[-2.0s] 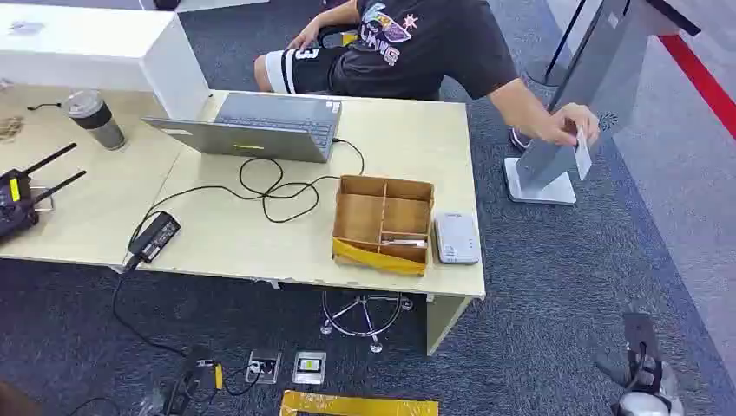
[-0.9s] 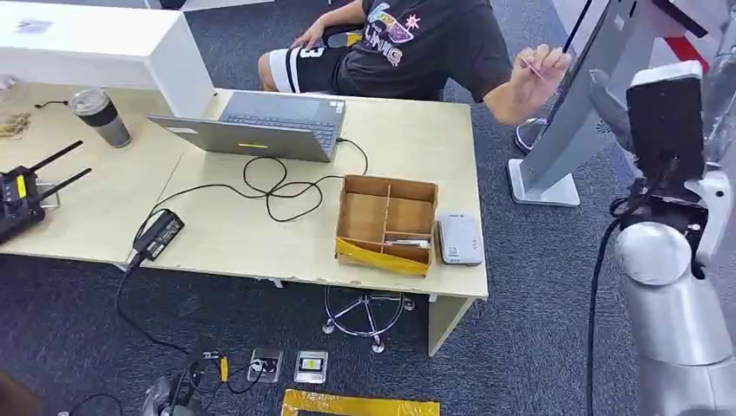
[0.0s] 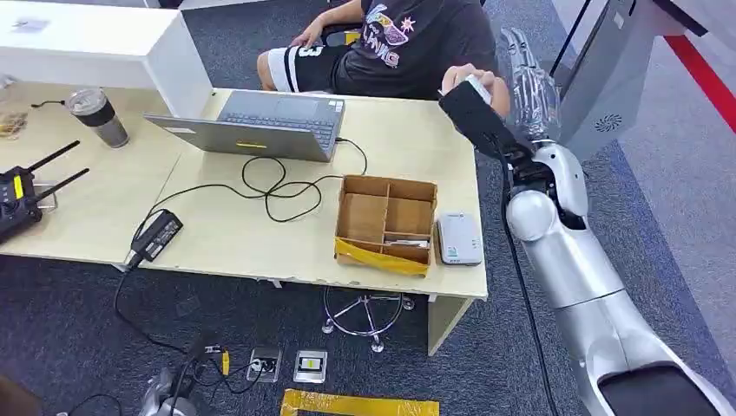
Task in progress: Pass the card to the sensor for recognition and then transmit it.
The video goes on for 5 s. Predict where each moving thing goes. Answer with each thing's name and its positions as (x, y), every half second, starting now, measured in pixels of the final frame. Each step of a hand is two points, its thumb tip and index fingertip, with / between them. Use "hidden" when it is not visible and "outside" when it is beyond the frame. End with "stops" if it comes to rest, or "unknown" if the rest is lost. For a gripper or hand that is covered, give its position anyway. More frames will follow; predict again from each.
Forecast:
white ID card: (478, 91) (469, 100) (477, 104) hidden hidden hidden hidden (495, 216) (474, 225) (466, 233) (467, 236)
right robot hand: (474, 108)/(506, 33) (470, 116)/(497, 53) (474, 115)/(485, 86) (482, 134)/(488, 119) (493, 165)/(500, 152) (501, 193)/(509, 182) (498, 208)/(508, 201) (488, 219)/(497, 212) (467, 231)/(476, 220) (460, 239)/(469, 229) (461, 242)/(470, 233)
human hand on the right: (462, 90)/(451, 80) (458, 100)/(443, 94) (434, 97)/(429, 79) (409, 97)/(409, 81) (384, 98)/(385, 96) (364, 101)/(365, 109) (361, 103)/(364, 111) (362, 103)/(364, 111) (361, 104)/(363, 112) (362, 109)/(363, 114) (380, 116)/(379, 122)

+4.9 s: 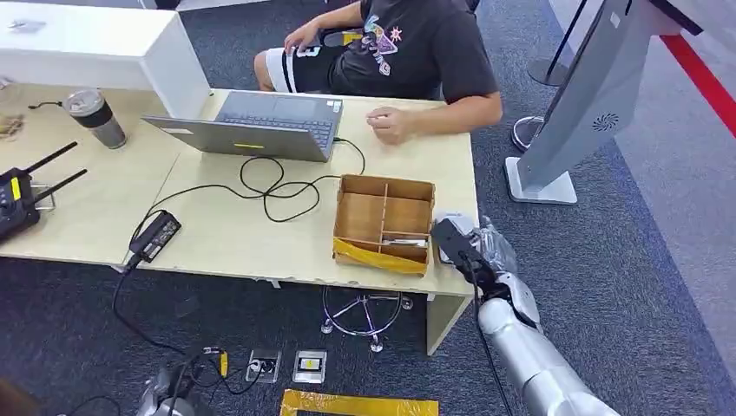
white ID card: (466, 236) (471, 238) (477, 237) (481, 237) hidden hidden hidden hidden hidden hidden (362, 110)
right robot hand: (460, 241)/(469, 232) (466, 244)/(475, 234) (471, 242)/(479, 233) (474, 241)/(482, 232) outside outside (469, 29)/(473, 5) (467, 55)/(476, 5) (475, 74)/(502, 7) (486, 88)/(533, 9) (488, 113)/(553, 20)
left robot hand: (190, 364)/(163, 367) (190, 364)/(163, 367) (190, 364)/(163, 367) (192, 362)/(166, 364) (198, 357)/(173, 357) (204, 353)/(180, 350) (216, 349)/(195, 343) (222, 348)/(202, 340) (215, 356)/(194, 351) (206, 366)/(181, 363) (199, 375)/(173, 374)
human hand on the right: (369, 116)/(368, 122) (425, 114)/(422, 124) (420, 121)/(417, 132) (420, 106)/(419, 118) (425, 59)/(432, 72) (430, 12)/(445, 26) (449, 39)/(464, 31) (459, 67)/(473, 57) (427, 84)/(434, 83) (386, 101)/(384, 107) (360, 112)/(357, 122)

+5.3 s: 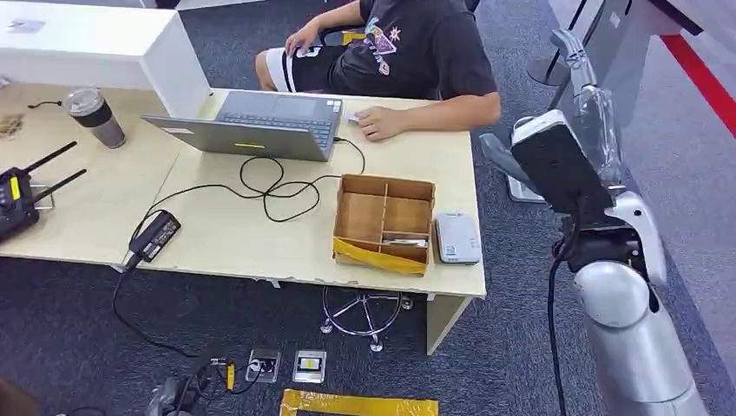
right robot hand: (483, 138)/(554, 33) (439, 198)/(479, 98) (397, 231)/(417, 140) (377, 240)/(395, 165) (373, 259)/(386, 191) (381, 268)/(394, 203) (392, 271)/(404, 208) (398, 268)/(406, 213) (402, 259)/(402, 223) (404, 250)/(401, 234) (402, 245)/(400, 234)

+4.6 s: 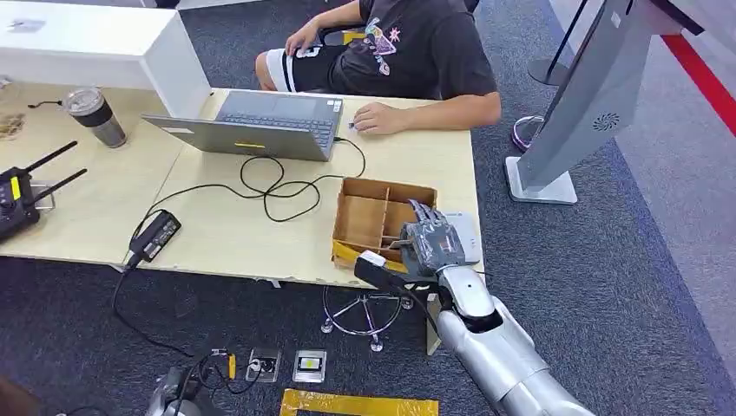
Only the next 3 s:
gold-brown card: (403, 242) (401, 239) (415, 149) hidden (432, 51) (441, 66) (449, 80)
right robot hand: (405, 248)/(401, 237) (402, 244)/(399, 234) (415, 154)/(414, 142) (470, 54)/(475, 28) (448, 49)/(451, 26) (440, 70)/(446, 24) (463, 90)/(470, 23)
left robot hand: (199, 368)/(173, 368) (199, 368)/(173, 368) (198, 370)/(172, 370) (201, 364)/(175, 363) (205, 356)/(180, 354) stops
human hand on the right: (355, 116)/(354, 125) (355, 116)/(354, 125) (355, 116)/(353, 124) (375, 81)/(367, 92) (394, 75)/(400, 64) (414, 82)/(428, 66) (434, 90)/(448, 80)

